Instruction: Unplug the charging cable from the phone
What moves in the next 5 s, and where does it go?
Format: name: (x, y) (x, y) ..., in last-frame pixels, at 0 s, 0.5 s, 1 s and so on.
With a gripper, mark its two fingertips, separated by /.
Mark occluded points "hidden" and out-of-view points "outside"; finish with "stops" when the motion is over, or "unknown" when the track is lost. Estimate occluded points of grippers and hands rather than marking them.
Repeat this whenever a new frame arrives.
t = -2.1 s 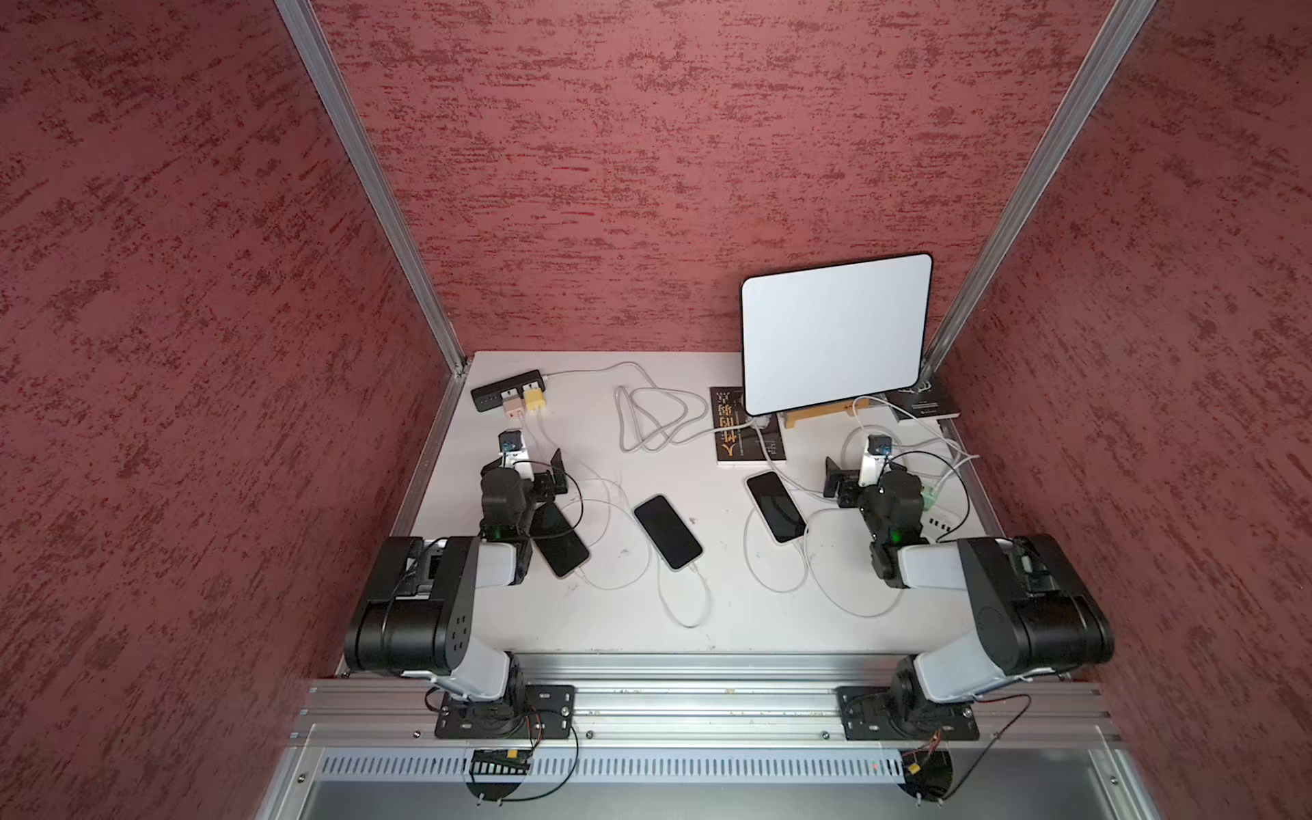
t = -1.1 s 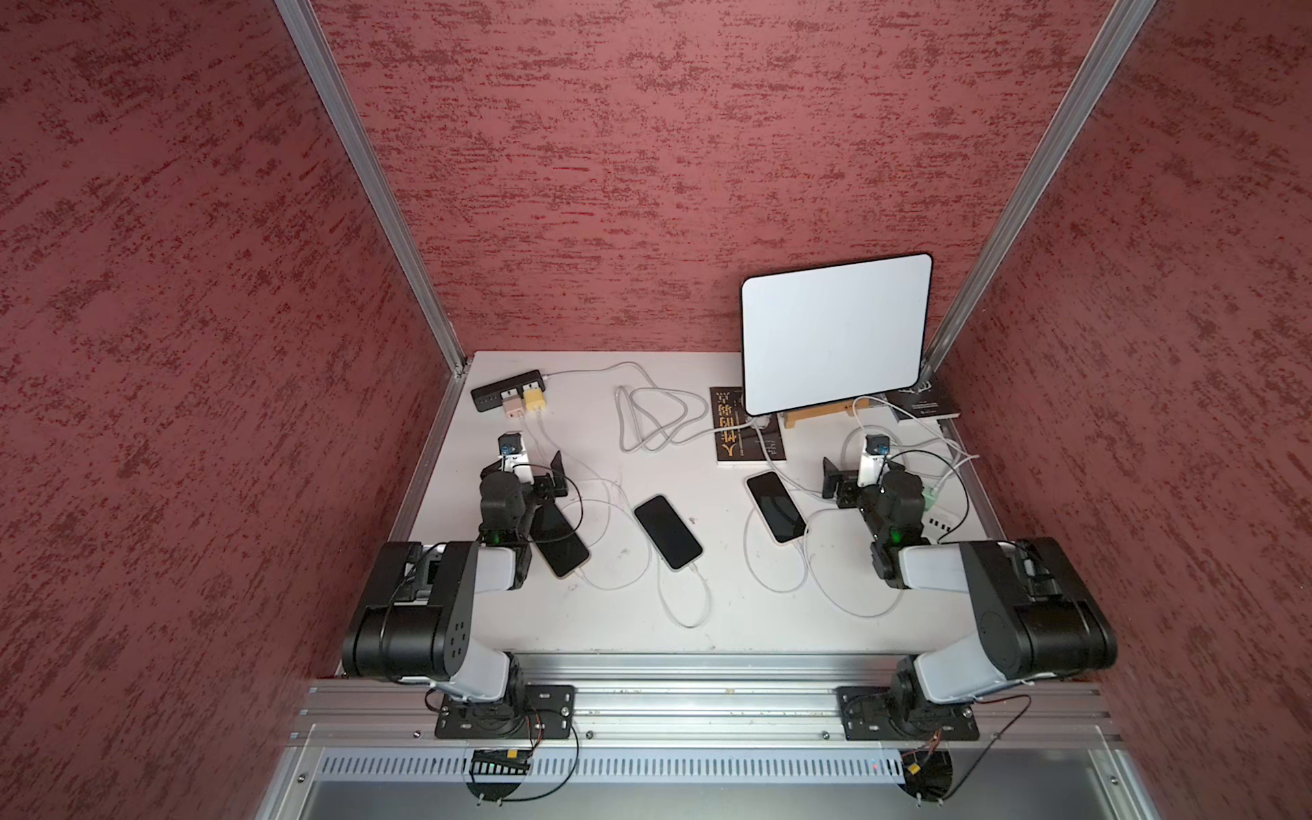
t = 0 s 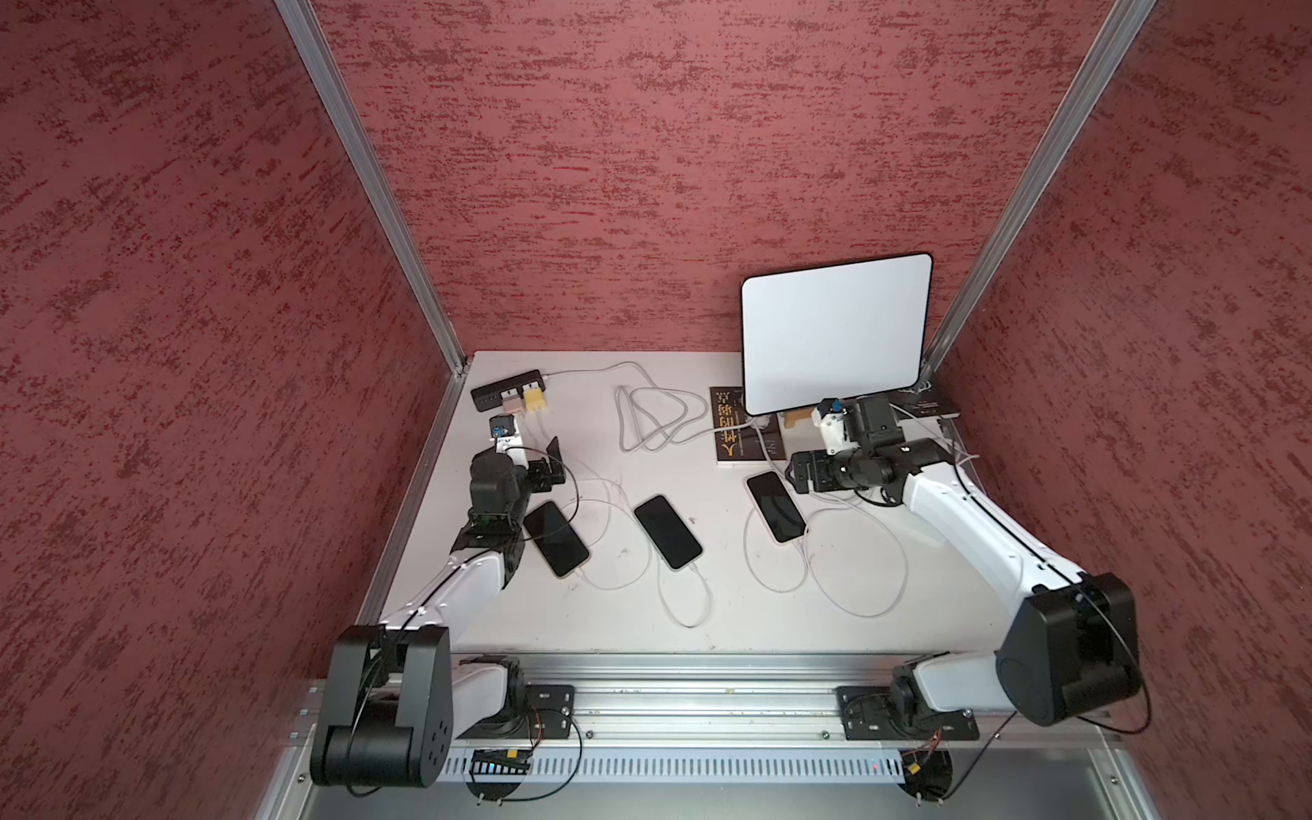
pink-cased phone: (775, 506) (775, 506) (775, 506) (775, 506) (775, 506) (775, 506) (760, 487) (711, 473) (693, 470) (684, 474) (683, 475)
robot's left gripper: (505, 444)/(557, 440) (504, 445)/(556, 440) (504, 445)/(556, 440) (504, 445)/(556, 440) (502, 444)/(554, 439) (499, 437)/(552, 432) (514, 433)/(563, 427) (559, 421)/(597, 418) (628, 428)/(644, 433) (668, 440)/(679, 450) (674, 444)/(686, 455)
robot's right gripper: (786, 475)/(832, 470) (771, 517)/(817, 505) (765, 525)/(808, 510) (760, 528)/(803, 513) (763, 522)/(801, 508) (764, 521)/(797, 509) (749, 501)/(782, 490) (698, 481)/(718, 482) (692, 476)/(696, 477) (682, 487)/(681, 483) (681, 488)/(680, 483)

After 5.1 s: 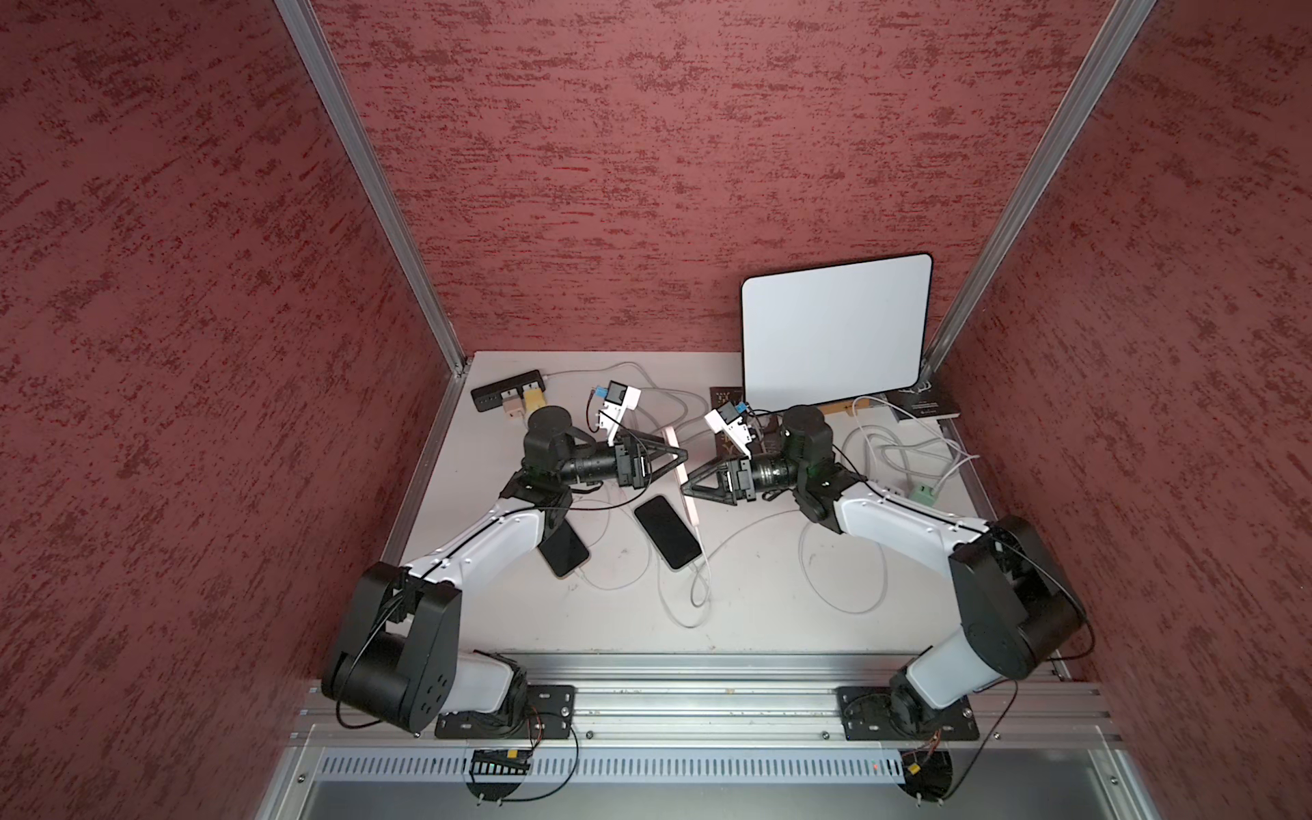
pink-cased phone: (683, 476) (678, 472) (663, 462) (659, 459) stops
robot's left gripper: (674, 445)/(686, 456) (677, 448)/(687, 457) (659, 440)/(668, 445) (648, 432)/(657, 435) stops
robot's right gripper: (681, 488)/(680, 483) (680, 490)/(681, 483) (686, 503)/(688, 487) (690, 524)/(696, 509) (679, 535)/(684, 526) (680, 529)/(680, 528) (680, 530)/(681, 529) (685, 540)/(686, 539) (717, 521)/(719, 521) (764, 510)/(766, 510) (759, 503)/(784, 501)

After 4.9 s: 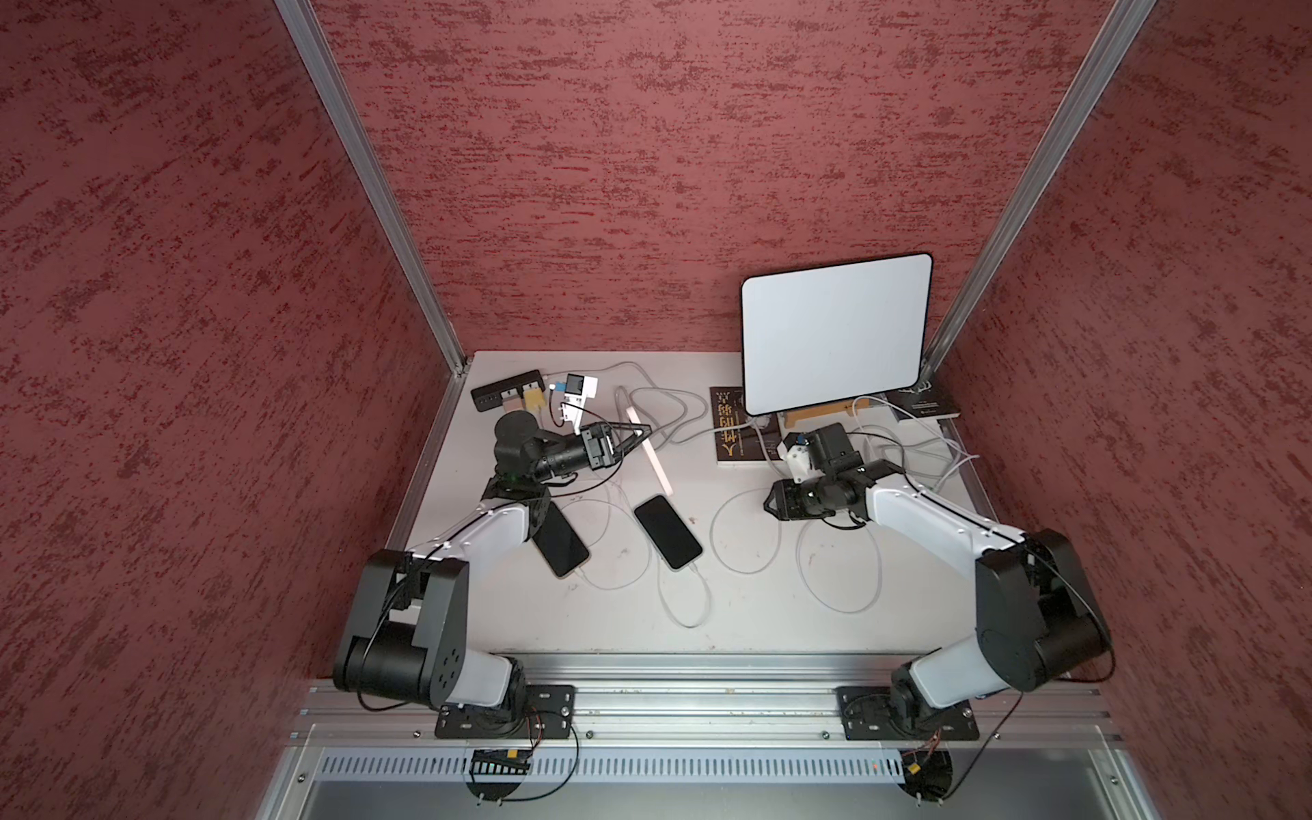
pink-cased phone: (650, 451) (659, 457) (668, 464) (676, 470) (676, 476) (676, 476) (676, 476) (676, 476) (703, 482) (745, 499) (764, 521)
robot's left gripper: (642, 429)/(650, 429) (654, 434)/(661, 438) (669, 444)/(674, 449) (678, 446)/(683, 453) (680, 446)/(684, 454) (680, 447)/(684, 456) (679, 446)/(684, 455) (665, 433)/(674, 444) (625, 423)/(644, 423) (611, 424)/(637, 422) (607, 427)/(634, 423)
robot's right gripper: (766, 507)/(785, 506) (730, 501)/(754, 497) (706, 501)/(717, 488) (685, 508)/(694, 492) (677, 508)/(686, 493) (672, 506)/(684, 491) (670, 502)/(679, 489) (672, 501)/(684, 489) (693, 508)/(720, 500) (733, 522)/(769, 512) (754, 547)/(790, 533)

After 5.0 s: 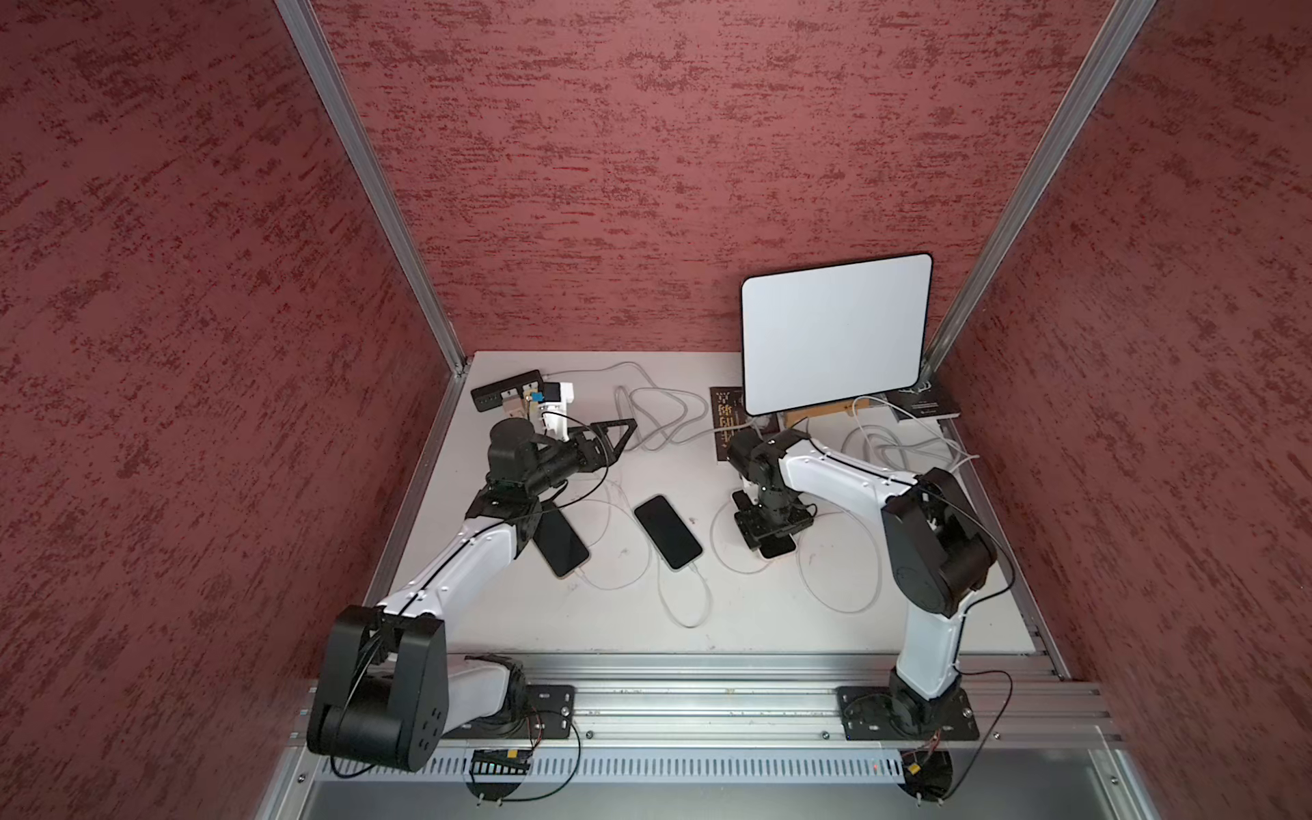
robot's left gripper: (607, 427)/(634, 423) (601, 424)/(630, 420) (577, 424)/(609, 415) (555, 429)/(589, 414) (547, 434)/(581, 417) stops
robot's right gripper: (755, 547)/(791, 533) (756, 552)/(792, 538) (746, 546)/(790, 526) (690, 548)/(730, 519) (669, 564)/(706, 531) (664, 567)/(701, 536) (665, 566)/(698, 538) (668, 561)/(697, 536) (666, 539)/(697, 517) (668, 532)/(701, 514) (674, 544)/(705, 525)

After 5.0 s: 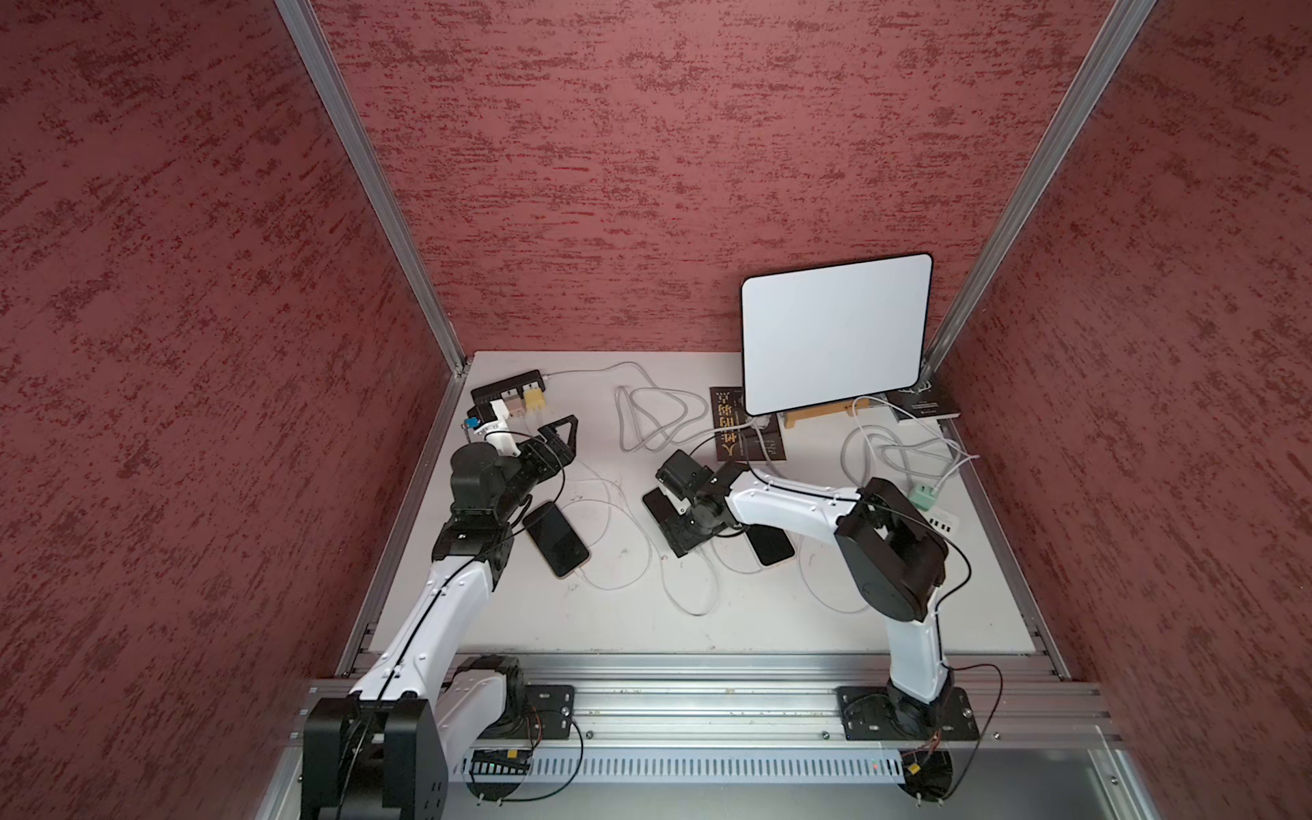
light-blue-cased phone: (672, 521) (674, 519) (673, 519) (676, 520) (676, 497) (676, 481) (674, 469) stops
robot's left gripper: (543, 437)/(575, 419) (541, 438)/(573, 419) (539, 439)/(571, 420) (539, 438)/(571, 420) (549, 440)/(579, 423) (587, 434)/(611, 426) (623, 434)/(635, 431) (654, 442)/(662, 444) (666, 445)/(674, 449) stops
robot's right gripper: (674, 543)/(705, 524) (666, 543)/(705, 519) (658, 532)/(694, 509) (662, 529)/(693, 509) (664, 503)/(696, 490) (662, 485)/(685, 487) (670, 470)/(680, 475) stops

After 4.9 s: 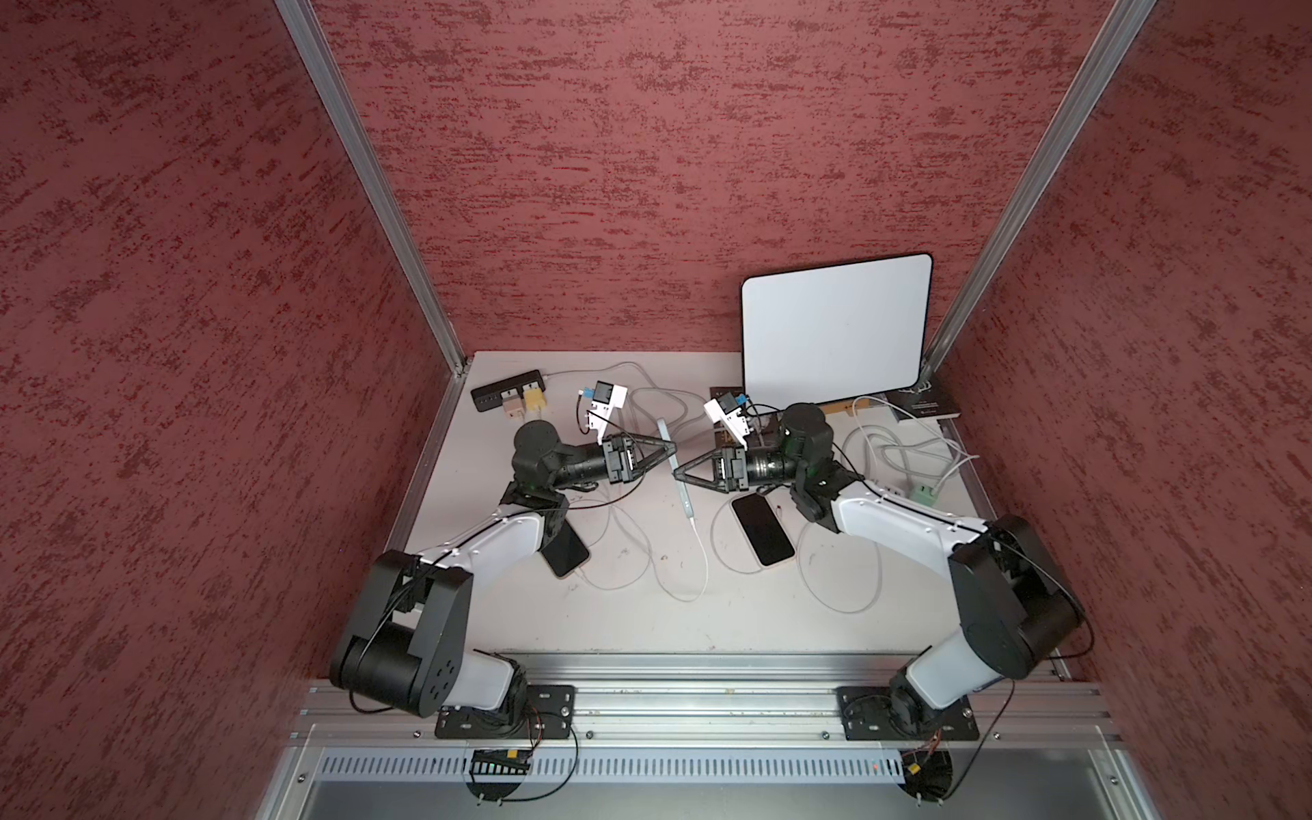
light-blue-cased phone: (674, 467) (642, 447) (640, 445) (640, 445) (640, 445) (634, 439) (631, 439) (631, 441) (637, 450) (642, 459) (647, 464)
robot's left gripper: (670, 443)/(674, 446) (635, 427)/(638, 428) (632, 425)/(635, 425) (632, 424)/(634, 425) (632, 424)/(634, 425) (626, 420)/(629, 420) (619, 418)/(623, 418) (619, 421)/(623, 420) (628, 429)/(632, 430) (640, 437)/(642, 441) (645, 442)/(647, 447)
robot's right gripper: (675, 474)/(675, 473) (679, 489)/(682, 484) (675, 521)/(679, 513) (670, 524)/(671, 523) (670, 523)/(670, 522) (670, 523)/(671, 523) (672, 524)/(672, 523) (670, 523)/(679, 519) (663, 528)/(679, 517) (660, 517)/(666, 506) (653, 502)/(657, 494)

